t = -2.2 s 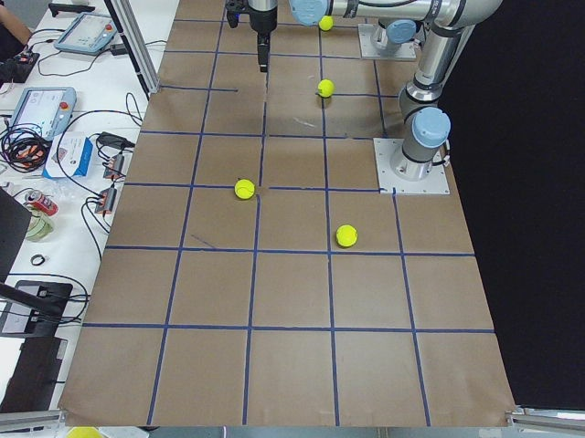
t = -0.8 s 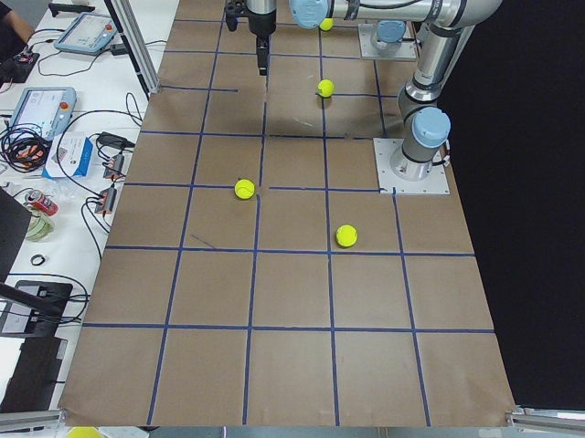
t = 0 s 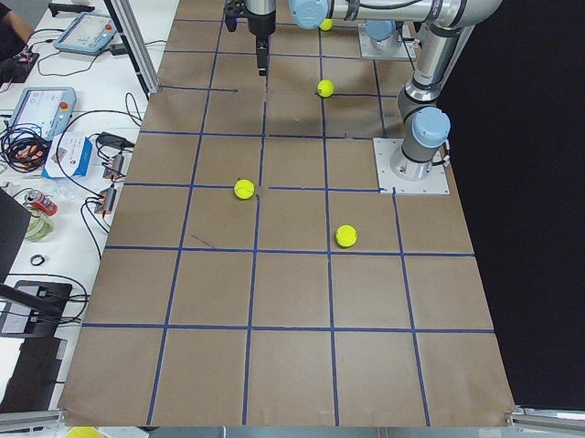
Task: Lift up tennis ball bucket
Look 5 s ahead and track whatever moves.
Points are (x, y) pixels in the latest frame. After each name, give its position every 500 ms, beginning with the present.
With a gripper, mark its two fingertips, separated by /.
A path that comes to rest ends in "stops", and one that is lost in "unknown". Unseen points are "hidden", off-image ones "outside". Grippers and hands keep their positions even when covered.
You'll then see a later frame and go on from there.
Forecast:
clear tennis ball can with white and blue label: hidden hidden hidden hidden hidden hidden hidden hidden (225, 49) (235, 67) (245, 86)
robot's right gripper: outside outside outside outside outside outside outside (219, 31)/(207, 23) (236, 68)/(220, 60) (246, 88)/(228, 84) (255, 101)/(236, 98)

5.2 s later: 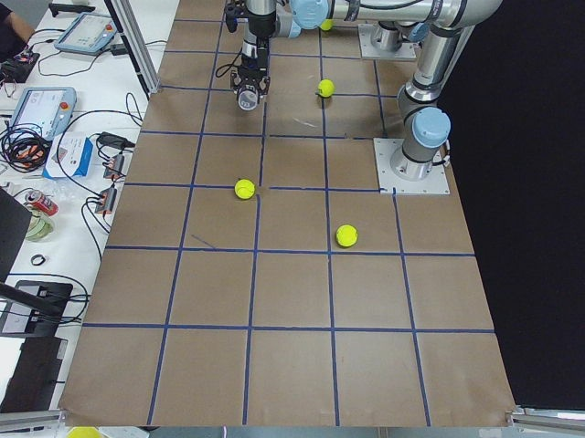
robot's left gripper: (264, 76)/(264, 56) (263, 75)/(264, 56) (261, 75)/(262, 55) (260, 88)/(259, 66) (256, 105)/(255, 83) (256, 120)/(256, 98) (258, 115)/(256, 92) (256, 113)/(254, 90) (257, 112)/(254, 92) (254, 100)/(253, 94) (242, 73)/(242, 71)
robot's right gripper: (257, 103)/(239, 100) (265, 106)/(243, 102) (252, 71)/(231, 63) (251, 6)/outside outside outside outside outside outside outside outside

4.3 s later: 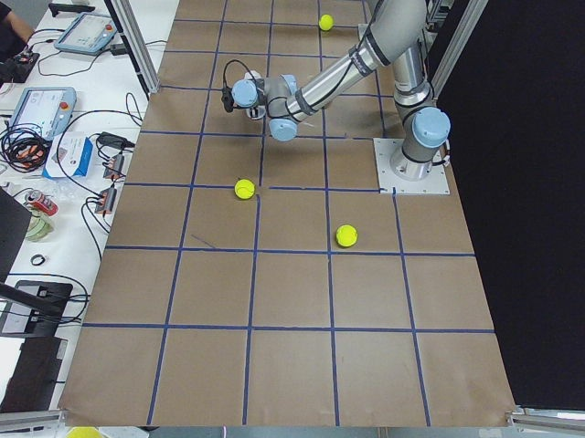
clear tennis ball can with white and blue label: (255, 95) (245, 90) (236, 85) (226, 80) (225, 83) (224, 87) stops
robot's left gripper: (255, 105)/(254, 95) (248, 84)/(247, 82) (233, 59)/(233, 58) (227, 61)/(228, 60) (225, 66)/(226, 65) (228, 69)/(228, 68) (227, 70)/(231, 64) (228, 54)/(235, 41) (251, 60)/(255, 45) (268, 73)/(270, 57) (269, 78)/(271, 62)

